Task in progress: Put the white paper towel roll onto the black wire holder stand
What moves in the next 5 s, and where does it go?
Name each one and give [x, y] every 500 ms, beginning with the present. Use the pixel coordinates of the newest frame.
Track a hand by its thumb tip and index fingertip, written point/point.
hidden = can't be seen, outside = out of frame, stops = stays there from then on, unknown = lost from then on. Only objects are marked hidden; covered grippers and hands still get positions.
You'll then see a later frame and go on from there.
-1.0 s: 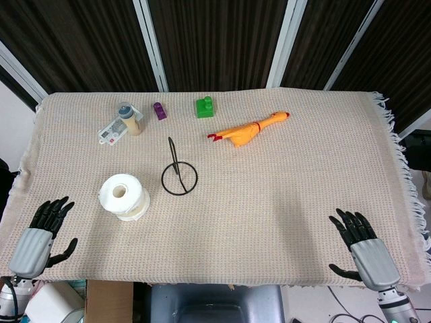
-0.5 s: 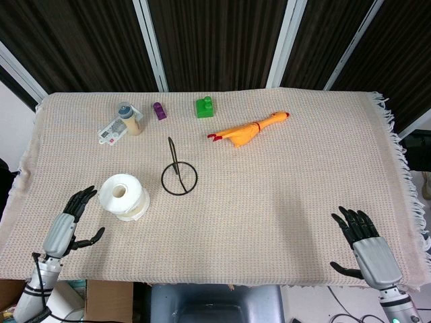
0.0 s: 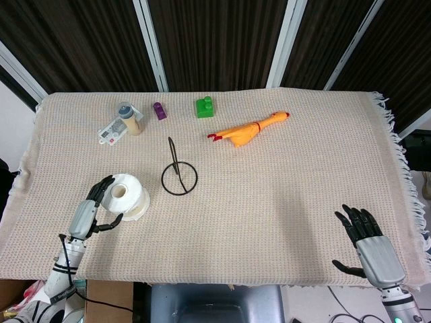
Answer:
white paper towel roll: [125, 197] [127, 194] [123, 185] [118, 154] [140, 130] [157, 133] [163, 135] [168, 135] [172, 145] [176, 171] [176, 173]
left robot hand: [122, 214]/[114, 179] [129, 207]/[121, 174] [124, 195]/[118, 168] [117, 170]/[105, 139] [141, 150]/[128, 114] [158, 151]/[149, 117] [165, 153]/[157, 119] [170, 152]/[164, 119] [173, 156]/[169, 121] [161, 166]/[154, 125] [116, 197]/[114, 160]

